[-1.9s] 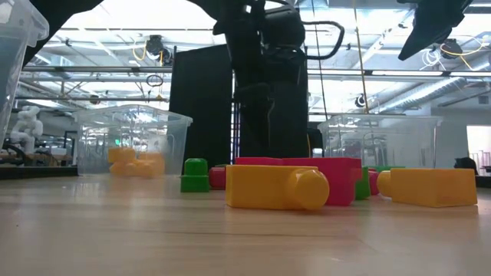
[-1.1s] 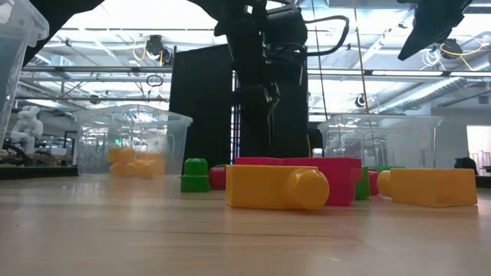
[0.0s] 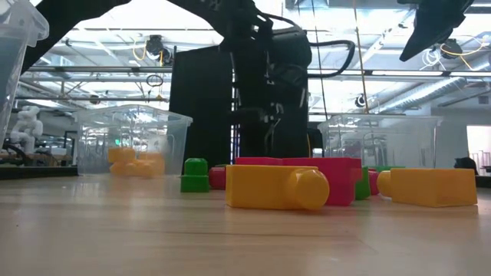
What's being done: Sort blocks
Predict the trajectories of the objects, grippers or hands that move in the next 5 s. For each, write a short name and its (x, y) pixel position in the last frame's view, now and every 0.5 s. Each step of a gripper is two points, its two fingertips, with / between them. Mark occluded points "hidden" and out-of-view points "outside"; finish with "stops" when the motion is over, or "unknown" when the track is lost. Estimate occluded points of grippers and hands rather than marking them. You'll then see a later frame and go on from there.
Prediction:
robot's left gripper: (268, 156)/(266, 158) (268, 157)/(268, 157) (263, 161)/(263, 161) (265, 161)/(265, 161) (274, 164)/(273, 165) (268, 164)/(268, 164) (283, 135)/(283, 135) (267, 124)/(267, 124) stops

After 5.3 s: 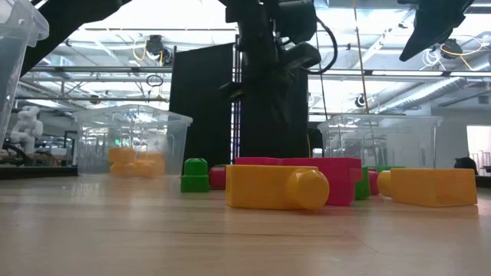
robot's left gripper: (276, 121)/(276, 121) (339, 24)/(339, 24) outside outside outside outside outside outside outside outside outside
robot's right gripper: (401, 61)/(401, 61) (402, 62)/(402, 62) (401, 61)/(401, 61) (395, 57)/(395, 57) (393, 56)/(393, 56) (391, 54)/(391, 54) (388, 53)/(388, 53) (383, 57)/(383, 58) (380, 64)/(380, 64) stops

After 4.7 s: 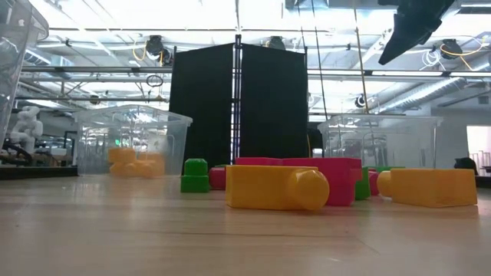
robot's left gripper: outside outside outside outside outside outside outside (213, 80)/(224, 76) (205, 126)/(219, 126) (217, 163)/(229, 164) (222, 188)/(234, 189)
robot's right gripper: (380, 64)/(380, 64) (380, 64)/(380, 64) (381, 65)/(381, 65) (358, 44)/(358, 44) (349, 29)/(349, 30) (356, 35)/(356, 35) (376, 51)/(376, 52) (390, 61)/(390, 62) stops

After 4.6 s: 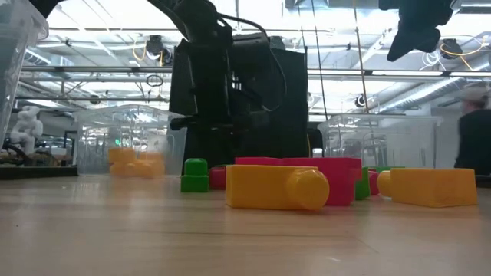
green block: (229, 175) (233, 172) (237, 170) (259, 148) (288, 111) (323, 64) (336, 83) (341, 87) (371, 150) (387, 164) (388, 165)
robot's left gripper: (218, 165)/(230, 166) (221, 188)/(232, 190) (240, 174)/(241, 174) (253, 149)/(253, 149) (294, 98)/(294, 98) (323, 61)/(323, 61) (335, 76)/(335, 76) (339, 81)/(339, 81) (334, 81)/(340, 76) (349, 39)/(347, 21) (280, 99)/(287, 92)
robot's right gripper: (389, 61)/(389, 61) (389, 61)/(389, 62) (389, 61)/(389, 61) (387, 45)/(387, 45) (389, 18)/(389, 18) stops

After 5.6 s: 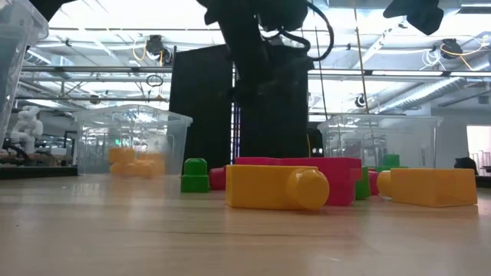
green block: hidden hidden (278, 177) (287, 161) (307, 121) (325, 81) (340, 97) (355, 126) (365, 142) (375, 158) (379, 164)
red block: (259, 179) (251, 179) (247, 179) stops
robot's left gripper: (272, 131)/(286, 128) (274, 163)/(288, 163) (271, 172)/(277, 172) (281, 165)/(282, 165) (306, 111)/(307, 111) (328, 65)/(329, 65) (336, 85)/(336, 85) (337, 88)/(344, 83) (335, 53)/(342, 42) (241, 15)/outside (211, 56)/(202, 45)

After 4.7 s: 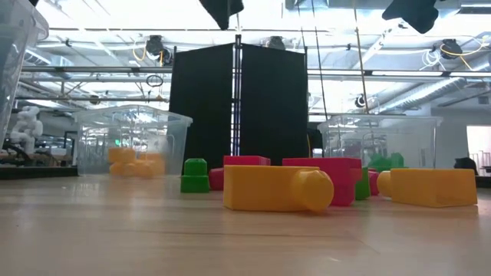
green block: (195, 176) (195, 176) (195, 176) (195, 176) (195, 176) (187, 176) (207, 154) (261, 110) (299, 81) (331, 74) (342, 93)
red block: (226, 179) (226, 179) (226, 179) (227, 177) (228, 174) (230, 178) (235, 179) stops
robot's left gripper: (224, 25)/(213, 8) (202, 94)/(202, 92) (180, 136)/(199, 138) (183, 137)/(204, 138) (180, 158)/(203, 161) (188, 175)/(199, 176) (210, 160)/(212, 160) (273, 103)/(274, 103) (308, 60)/(309, 59) (329, 68)/(329, 67) (340, 81)/(341, 80)

